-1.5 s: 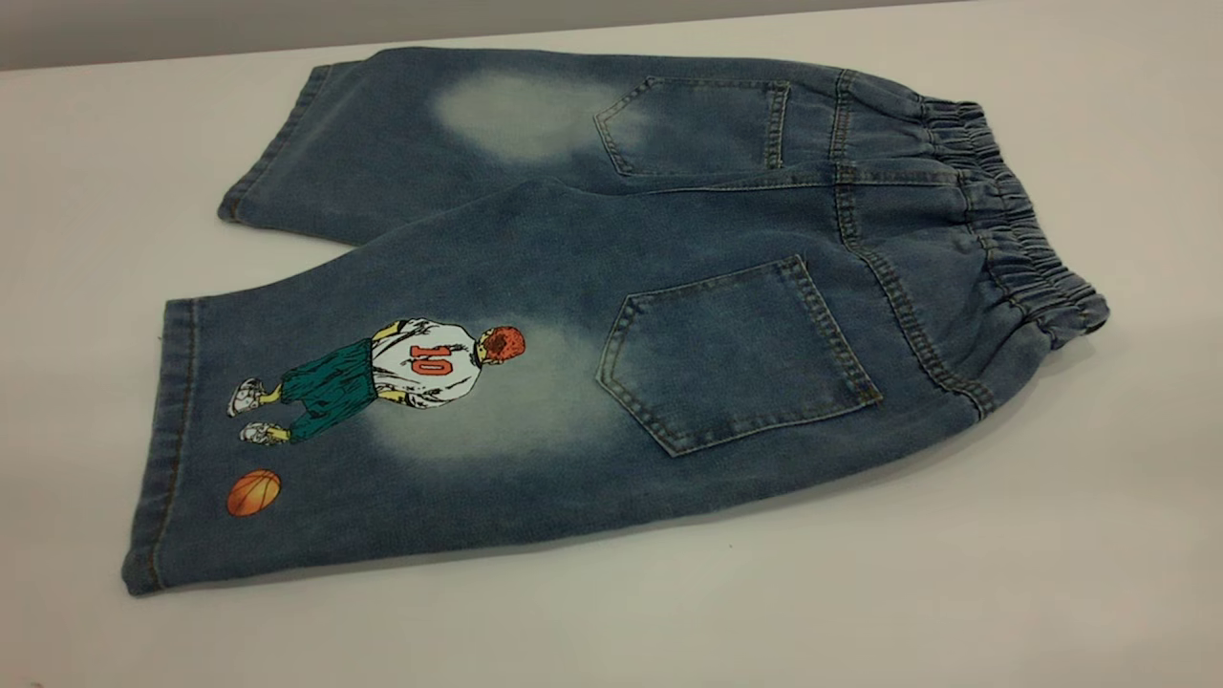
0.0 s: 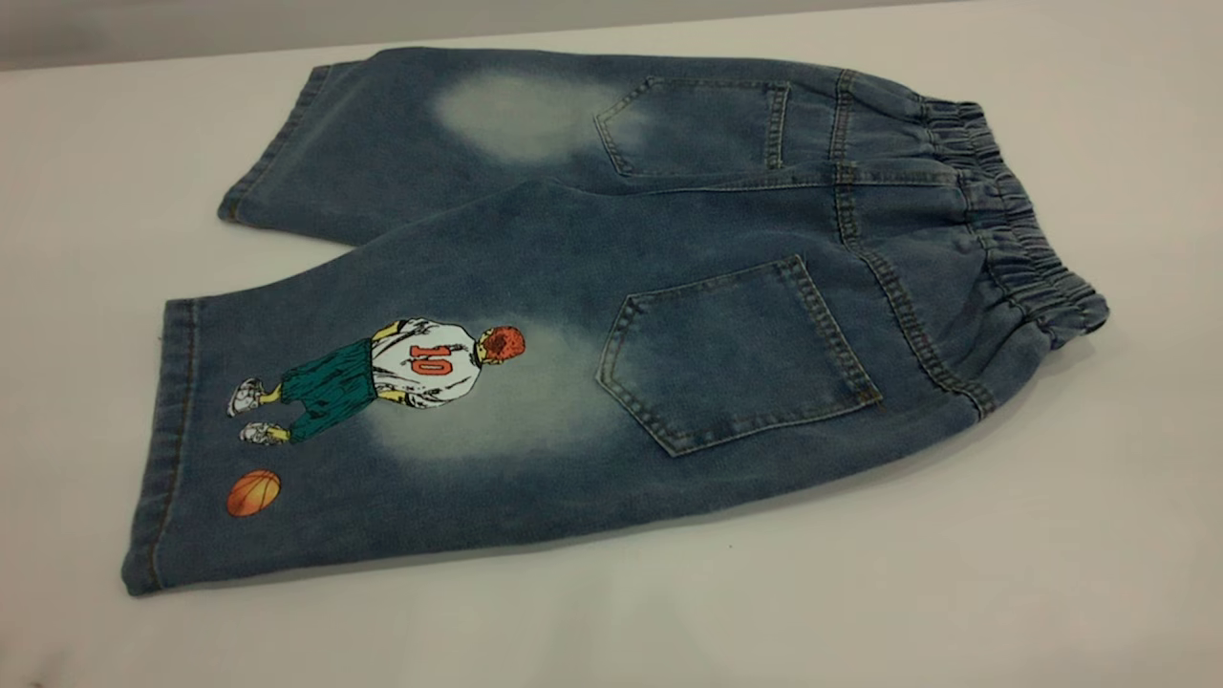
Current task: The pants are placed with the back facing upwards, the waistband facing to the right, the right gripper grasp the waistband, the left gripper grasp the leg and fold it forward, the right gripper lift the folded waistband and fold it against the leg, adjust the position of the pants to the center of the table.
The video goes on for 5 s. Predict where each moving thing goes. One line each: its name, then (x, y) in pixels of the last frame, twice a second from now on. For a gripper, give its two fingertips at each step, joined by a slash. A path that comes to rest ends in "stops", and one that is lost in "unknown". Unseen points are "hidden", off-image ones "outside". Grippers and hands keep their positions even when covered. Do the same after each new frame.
robot's left gripper: outside outside outside outside (123, 30)/(153, 29) (122, 29)/(152, 29) (122, 29)/(152, 29) (121, 30)/(152, 29) (121, 31)/(151, 31) (116, 209)/(145, 219) (88, 531)/(109, 554)
robot's right gripper: outside outside (1198, 253)/outside (1201, 176)/outside (1088, 246)/(1121, 304) (1062, 286)/(1094, 343) (1052, 268)/(1081, 322) (1039, 278)/(1067, 332) (1036, 288)/(1051, 319) (1037, 292)/(1038, 295) (1026, 257)/(1027, 260)

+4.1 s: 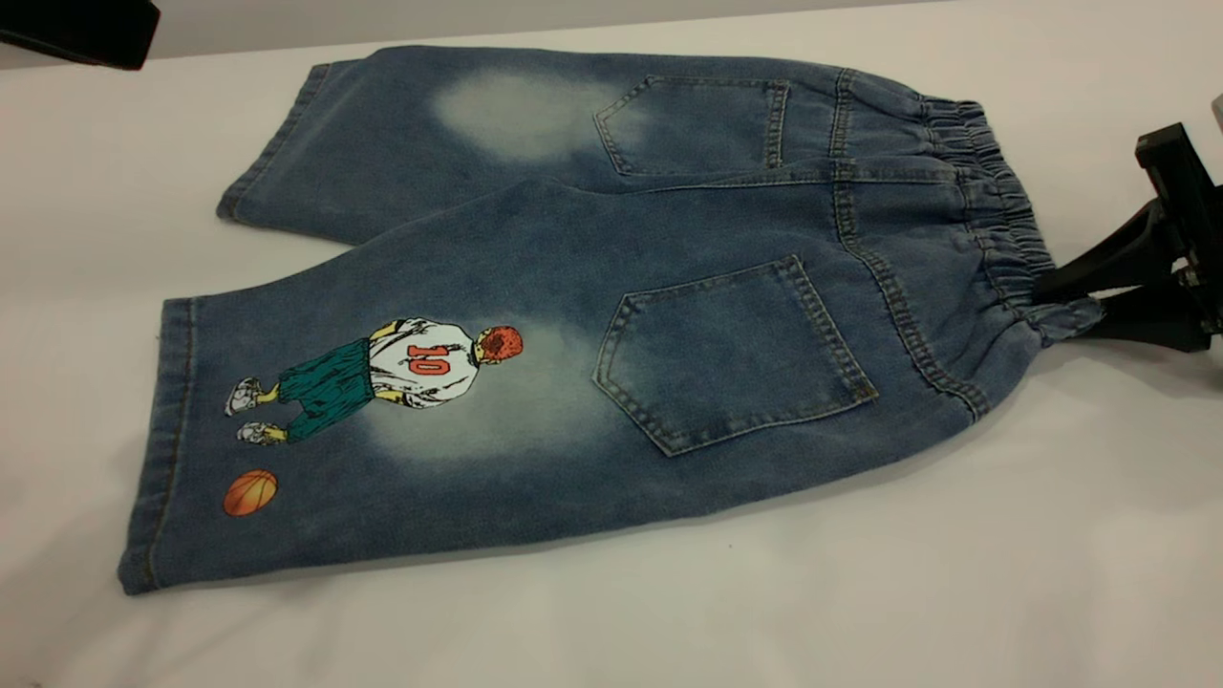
robot's left gripper: (121, 35)/(151, 35) (114, 291)/(141, 304) (78, 553)/(99, 577) (111, 505)/(134, 530) (111, 512)/(146, 565) (190, 563)/(214, 626) (131, 519)/(152, 587) (150, 534)/(170, 601) (157, 530)/(176, 592) (157, 563)/(174, 614) (148, 546)/(150, 551)
robot's right gripper: (1037, 299)/(1046, 317) (1033, 280)/(1035, 284) (1027, 257)/(1028, 260) (1027, 256)/(1028, 259) (1027, 252)/(1029, 257) (1023, 244)/(1025, 250) (1023, 244)/(1025, 250) (1023, 240)/(1024, 247) (1021, 235)/(1022, 241) (1019, 230)/(1021, 237) (1014, 221)/(1016, 228)

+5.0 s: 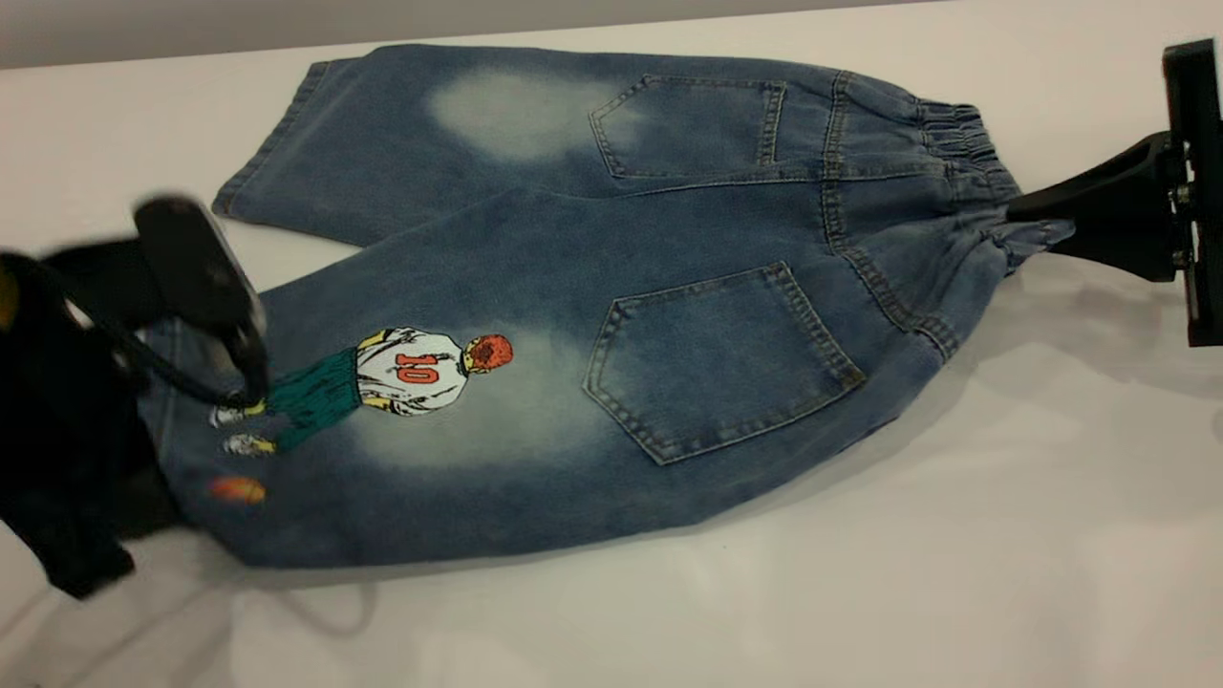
blue denim pants: (585, 306) (592, 278) (590, 212) (613, 165) (653, 160) (652, 165) (652, 169) (657, 185) stops
robot's left gripper: (149, 527)/(151, 532) (80, 319)/(83, 324) outside outside outside (315, 13)/(318, 17) outside/(324, 2) outside/(343, 1) outside outside outside
robot's right gripper: (1013, 217)/(1014, 225) (1055, 208)/(1057, 216) (1109, 103)/(1110, 113) (1107, 85)/(1108, 94) (1079, 107)/(1080, 115) (1081, 155)/(1083, 163) (1082, 158)/(1083, 167) (1059, 85)/(1065, 153) (956, 188)/(990, 275) (925, 228)/(958, 318) (943, 227)/(969, 313)

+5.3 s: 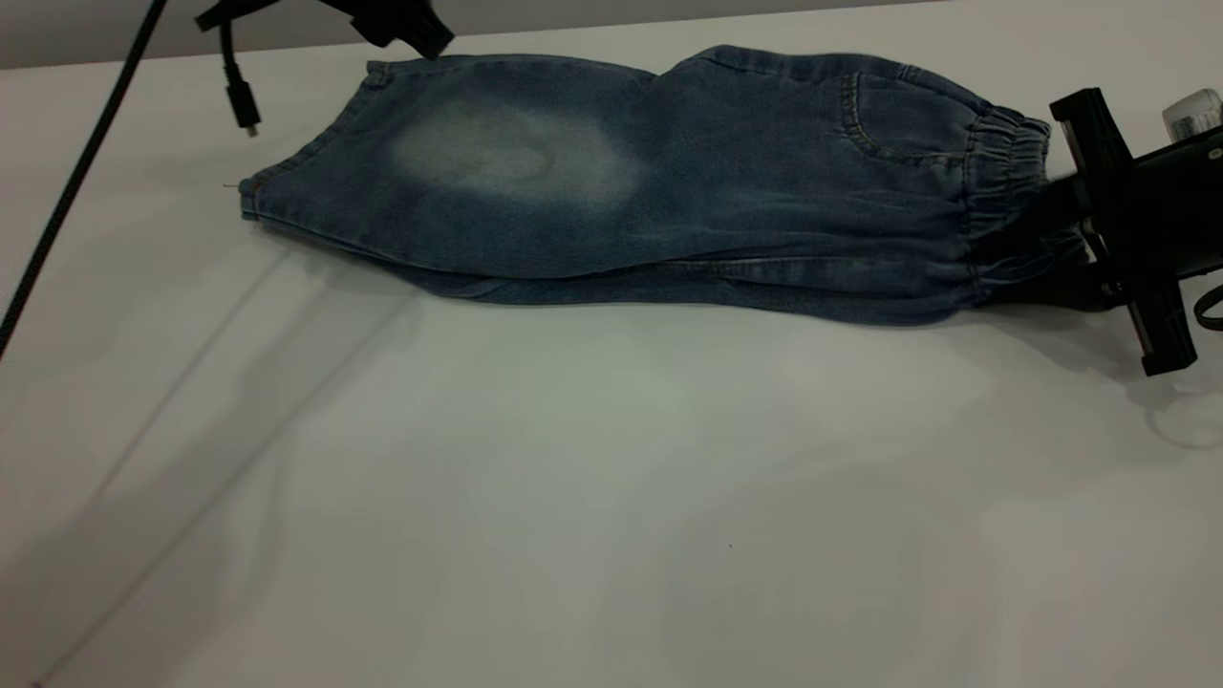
blue denim pants: (667, 185) (659, 179) (656, 178) (662, 184) (668, 190) (656, 194) (641, 201) (634, 211) (632, 221) (609, 238) (569, 256)
robot's left gripper: outside/(421, 3) (515, 58)/(547, 96) (643, 200)/(669, 242) (671, 111)/(704, 154) outside/(591, 1) (443, 128)/(476, 159) (481, 233)/(507, 261) (571, 219)/(596, 249) outside outside outside
robot's right gripper: (971, 274)/(979, 296) (957, 209)/(960, 218) outside outside outside outside outside outside outside outside (476, 32)/(484, 38)

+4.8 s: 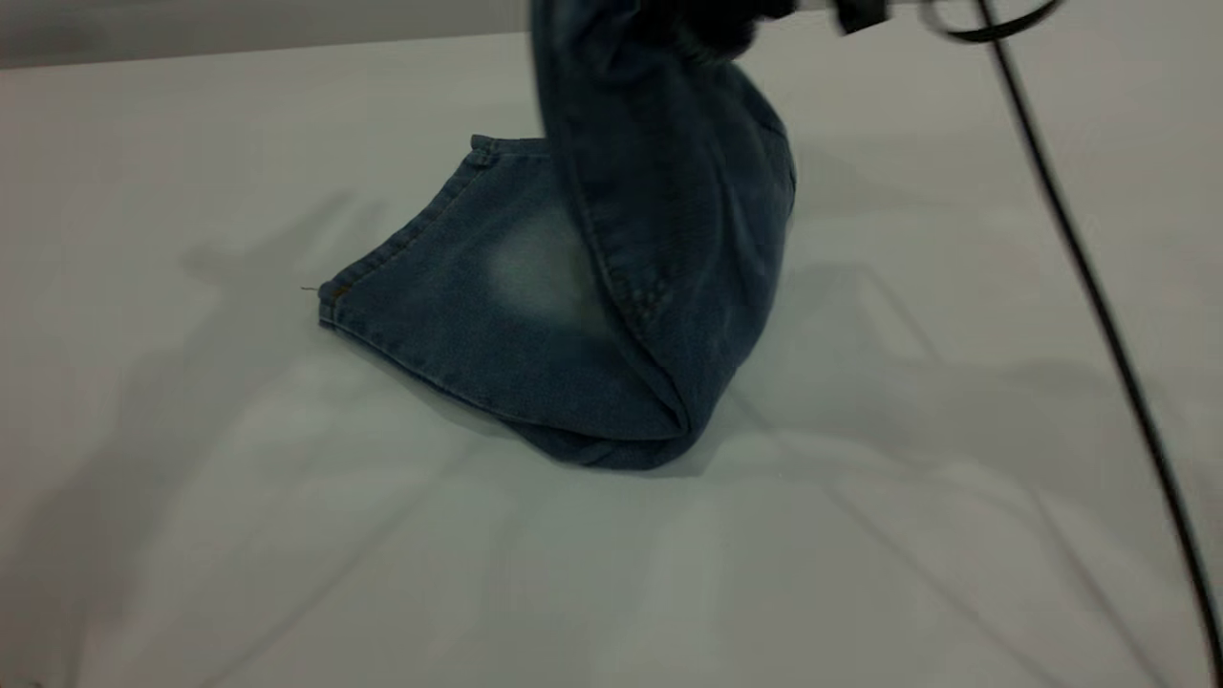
blue denim pants: (592, 248) (544, 265) (483, 290) (483, 290) (483, 290) (483, 292) (488, 289) (497, 279) (497, 280) (500, 282) (512, 293)
robot's right gripper: outside (375, 99)/(386, 105) (261, 85)/(326, 121) outside/(251, 61) (298, 137)/(393, 178) (412, 230)/(480, 266) (277, 288)/(329, 348) (326, 256)/(379, 308) (291, 175)/(346, 232) (389, 250)/(435, 297) (416, 288)/(468, 324)

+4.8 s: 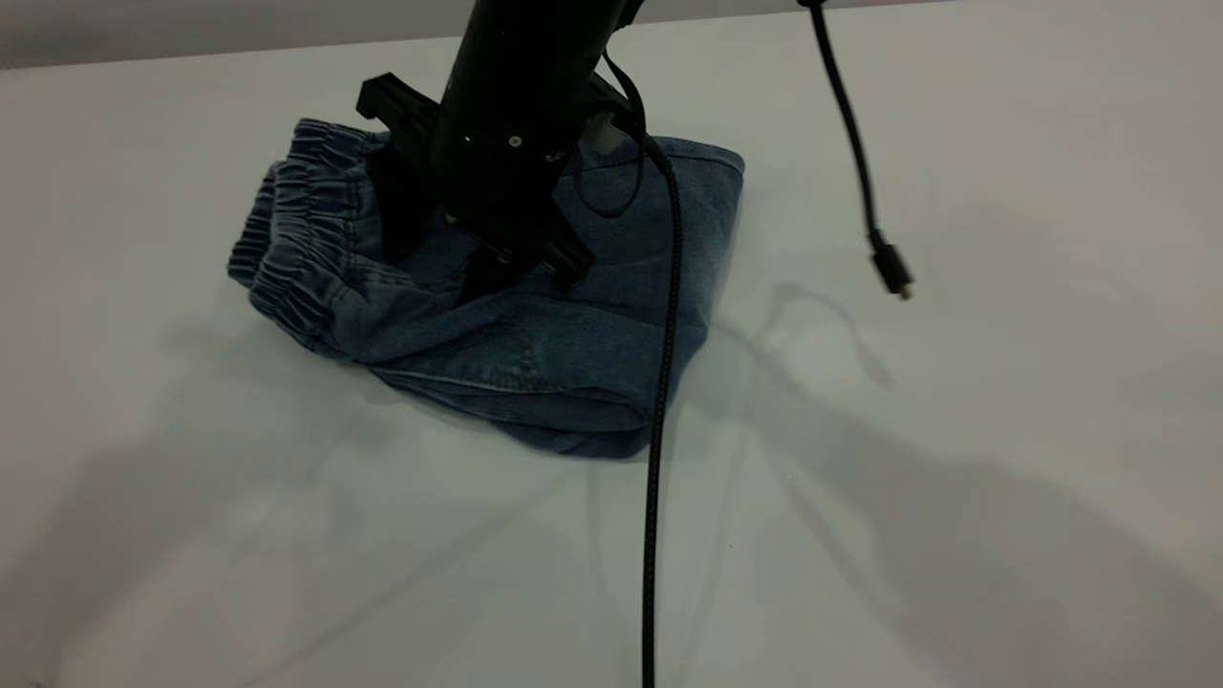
blue denim pants: (501, 283) (525, 304) (548, 326) stops
robot's right gripper: (412, 270)/(459, 310) (426, 328)/(487, 354) (468, 381)/(538, 393) (439, 85)/(518, 93) outside outside outside outside outside outside outside

